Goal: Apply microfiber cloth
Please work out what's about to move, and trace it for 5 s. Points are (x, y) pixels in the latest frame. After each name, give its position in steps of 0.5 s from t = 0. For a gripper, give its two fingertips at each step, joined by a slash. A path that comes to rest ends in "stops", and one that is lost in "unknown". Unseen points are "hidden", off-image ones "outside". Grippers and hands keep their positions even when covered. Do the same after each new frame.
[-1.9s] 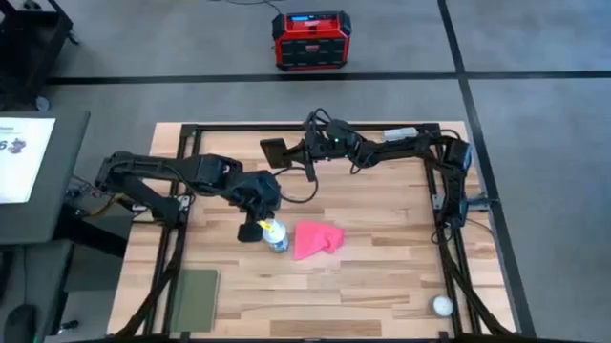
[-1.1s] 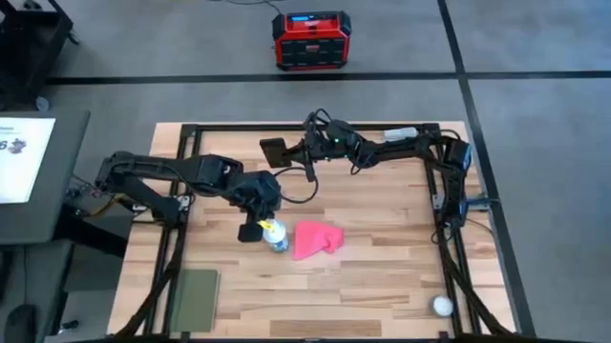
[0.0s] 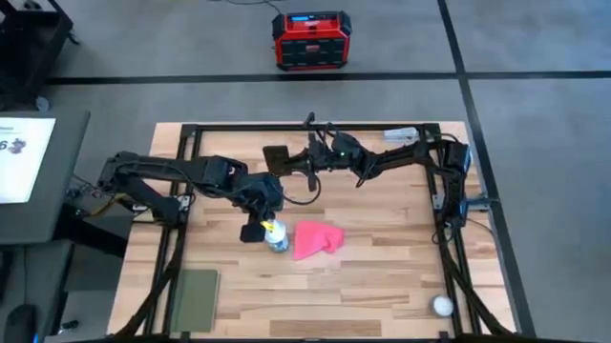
pink microfiber cloth: (316, 238) (316, 238) (316, 238) (316, 238) (316, 238) (316, 238) (316, 239) (316, 240) (322, 224) (331, 198) (337, 180)
black smartphone: (278, 161) (279, 160) (300, 161) (321, 162) (336, 167) (339, 175) (339, 176) (339, 176) (341, 174) (343, 171) (341, 169)
left gripper: (273, 221)/(275, 218) (274, 221)/(276, 218) (278, 220)/(281, 216) (283, 219)/(287, 213) (294, 226)/(300, 216) (309, 240)/(316, 225) (312, 244)/(319, 230) (315, 243)/(319, 235) (321, 228)/(322, 224) (326, 203)/(326, 199) (331, 184)/(330, 181)
right gripper: (284, 162)/(284, 167) (284, 160)/(285, 165) (306, 162)/(307, 166) (327, 163)/(328, 168) (342, 169)/(343, 174) (345, 177)/(346, 182) (345, 177)/(346, 182) (345, 177)/(346, 182) (347, 175)/(348, 180) stops

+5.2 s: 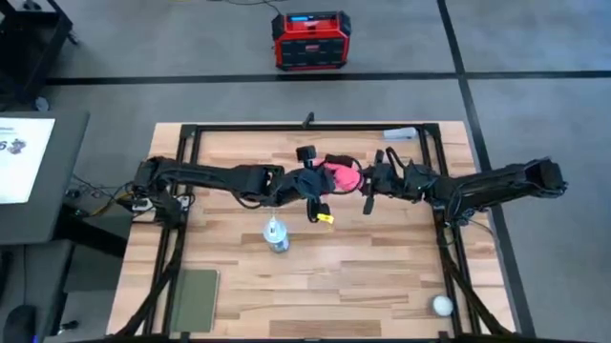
pink microfiber cloth: (339, 176) (341, 172) (341, 177) (338, 175) (335, 157) (327, 158) (324, 168) (328, 170) (330, 167) (328, 163) (315, 154)
left gripper: (333, 180)/(332, 176) (336, 176)/(335, 173) (338, 180)/(337, 176) (334, 178)/(332, 174) (326, 164)/(324, 161) (322, 172)/(320, 168) (322, 183)/(320, 180) (327, 181)/(325, 178) (331, 177)/(329, 173) (331, 173)/(329, 169) (314, 165)/(312, 161)

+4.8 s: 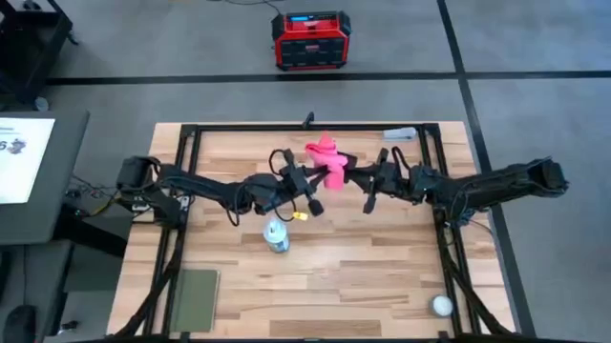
pink microfiber cloth: (327, 161) (295, 143) (264, 153) (251, 172) (250, 187) (252, 196) (259, 194) (266, 189) (268, 196) (268, 202) (268, 202)
black smartphone: (343, 167) (345, 167) (350, 167) (354, 167) (356, 167) (358, 166) (361, 164) (366, 161) (368, 159) (375, 158) (375, 168)
left gripper: (329, 171)/(327, 167) (292, 156)/(290, 152) (259, 165)/(257, 162) (246, 182)/(245, 178) (245, 193)/(245, 190) (248, 200)/(248, 196) (255, 198)/(254, 194) (260, 194)/(258, 190) (261, 194)/(259, 185) (250, 196)/(249, 185) (241, 197)/(241, 186)
right gripper: (346, 171)/(346, 175) (348, 171)/(348, 175) (353, 171)/(354, 175) (358, 171)/(359, 174) (361, 171)/(362, 174) (363, 170)/(364, 174) (365, 168)/(366, 172) (370, 165)/(371, 169) (372, 164)/(373, 168) (379, 162)/(379, 167) (378, 172)/(379, 177)

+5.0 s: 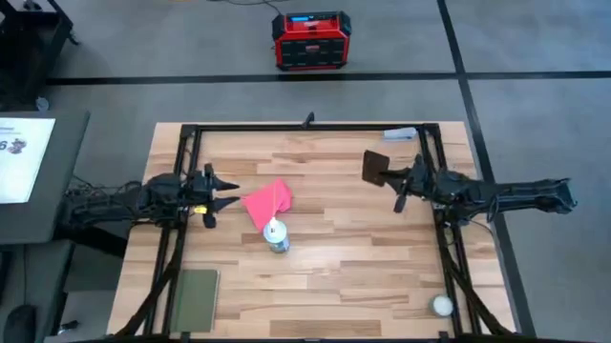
black smartphone: (375, 168) (371, 181) (373, 185) (371, 191) stops
right gripper: (378, 172)/(379, 177) (375, 185)/(376, 190) (376, 190)/(378, 194) (379, 189)/(378, 196) (379, 186)/(377, 194) (375, 185)/(376, 191) (378, 186)/(380, 190) (384, 195)/(385, 197) stops

